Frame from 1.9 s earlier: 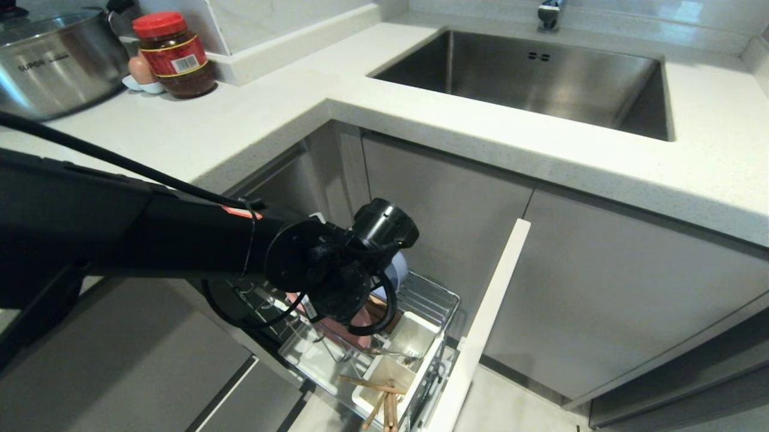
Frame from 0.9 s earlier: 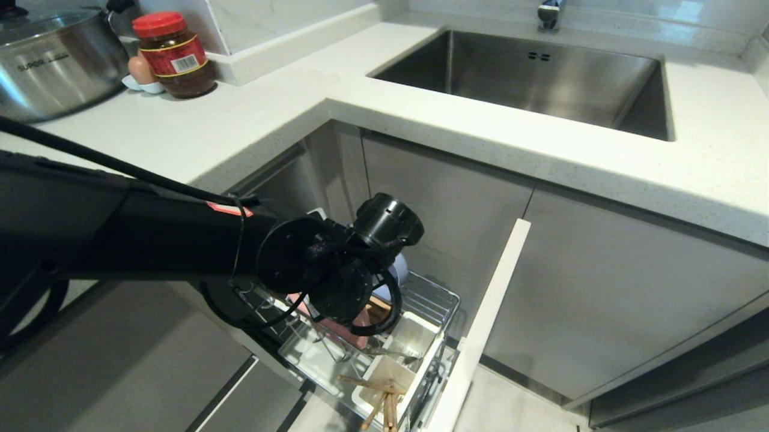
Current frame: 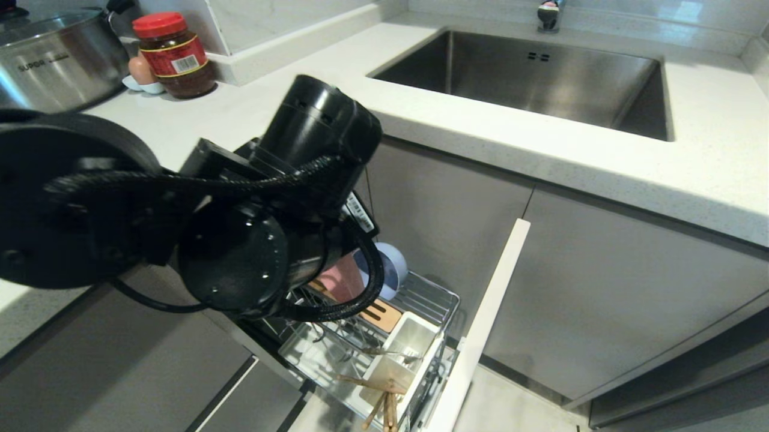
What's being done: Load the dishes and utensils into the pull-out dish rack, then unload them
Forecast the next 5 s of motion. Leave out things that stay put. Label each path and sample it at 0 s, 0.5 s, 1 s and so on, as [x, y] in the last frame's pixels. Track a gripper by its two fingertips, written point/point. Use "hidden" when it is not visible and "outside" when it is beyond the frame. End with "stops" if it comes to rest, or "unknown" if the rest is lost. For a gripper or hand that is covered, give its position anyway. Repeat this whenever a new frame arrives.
pink plate: [308, 247] [252, 179] [142, 106] [12, 97] hidden hidden [0, 172] [10, 178] [22, 178] [25, 178] [28, 178]
robot's left gripper: [334, 234]/[343, 228] [268, 157]/[279, 149] [116, 47]/[126, 32] outside outside outside outside [10, 176]/[25, 183] [12, 174]/[46, 190] [7, 151]/[89, 184] [43, 121]/[142, 141]

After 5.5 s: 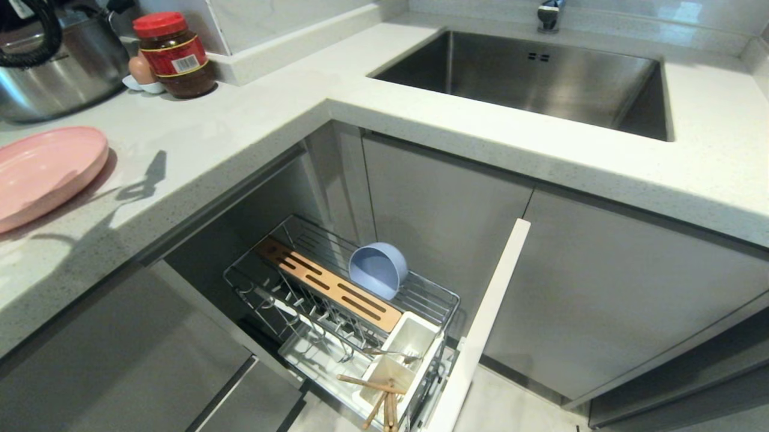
robot's left gripper: outside/[92, 4] outside [107, 41]/[127, 9] [231, 99]/[232, 98] [314, 181]/[315, 180] [357, 231]/[358, 230] [370, 241]/[371, 240] [374, 254]/[375, 253] [362, 262]/[388, 246] [364, 263]/[405, 240] [368, 267]/[413, 244]

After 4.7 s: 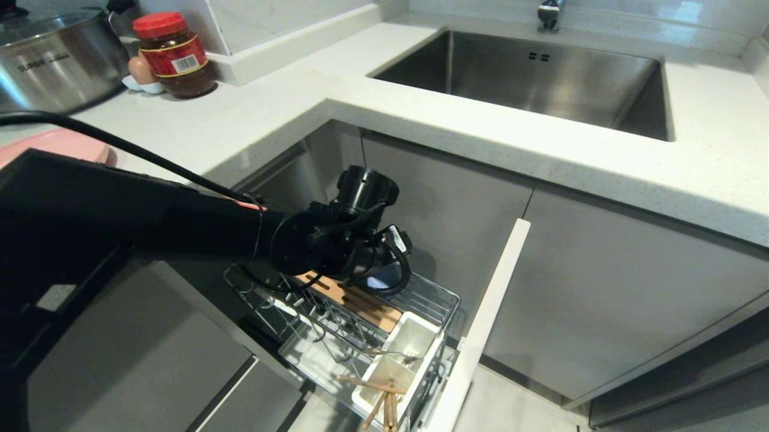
blue bowl: [379, 270] [379, 270] [379, 269] [378, 267] [368, 256] [342, 217] [297, 160] [191, 146] [85, 131] [0, 129] [0, 159]
robot's left gripper: [367, 266]/[410, 243] [368, 267]/[415, 243] [381, 261]/[402, 250] [392, 256]/[393, 255] [388, 238]/[388, 237] [373, 197]/[374, 197] [314, 107]/[315, 106] outside [12, 17]/[13, 16] outside outside

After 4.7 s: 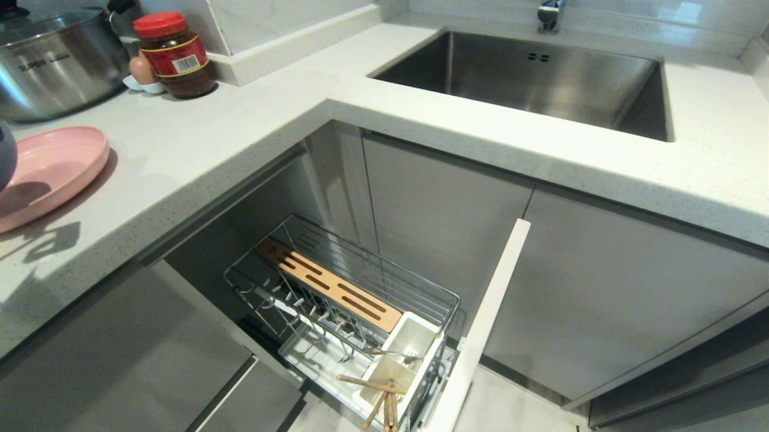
blue bowl: [0, 150] [1, 166] [8, 170] [17, 170] [17, 170] [17, 170] [17, 170] [17, 170] hidden [17, 170] [17, 170]
robot's left gripper: outside [2, 137]/[4, 137] [23, 146]/[25, 145] [1, 149]/[48, 145] outside/[38, 121] outside outside [140, 89]/[141, 88] [285, 248]/[286, 248] [331, 338]/[333, 338] [337, 348]/[368, 372]

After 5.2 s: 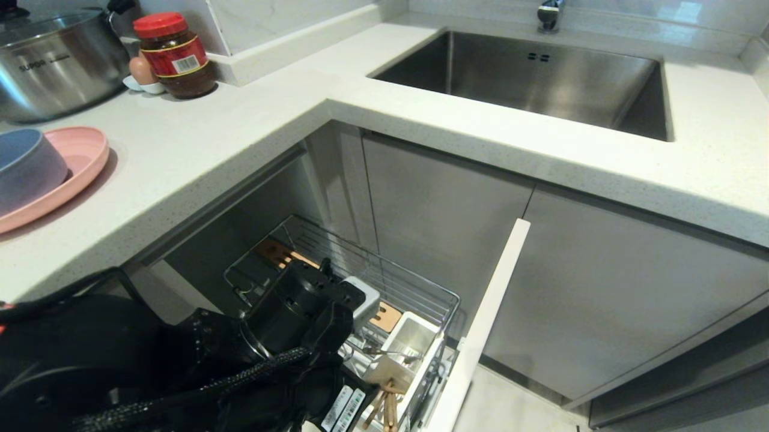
metal fork: [394, 354] [394, 354] [394, 354] [394, 354] [395, 353] [391, 349] [380, 342] [374, 334] [371, 328] [368, 320] [356, 299]
pull-out dish rack drawer: [373, 319] [373, 319] [373, 319] [373, 319] [372, 319] [365, 316] [350, 310] stops
robot's left gripper: [335, 351]/[376, 383] [339, 327]/[386, 363] [343, 327]/[393, 364] [347, 327]/[398, 363] [357, 333]/[389, 355] [373, 343]/[375, 344] [373, 342]/[374, 343] [372, 330]/[374, 331] [366, 322]/[368, 323] [358, 304]/[359, 305] [350, 279]/[352, 280]

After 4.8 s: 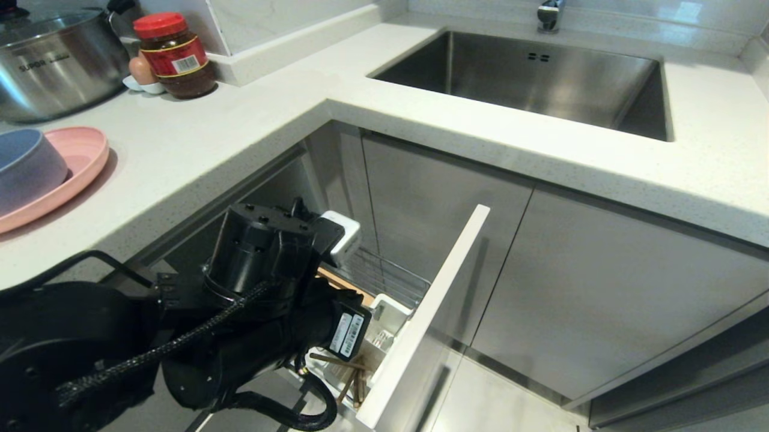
metal fork: [365, 311] [342, 280] [285, 218] [226, 154] [153, 96] [52, 88] [26, 130] [39, 153] [43, 164] [46, 167] [50, 168]
robot's left gripper: [353, 290]/[355, 291] [341, 259]/[343, 260] [314, 218]/[317, 219] [228, 133]/[231, 133] [94, 56]/[98, 56] outside outside [2, 123]/[6, 123] [13, 138]/[16, 138] outside/[50, 132] outside/[29, 46]

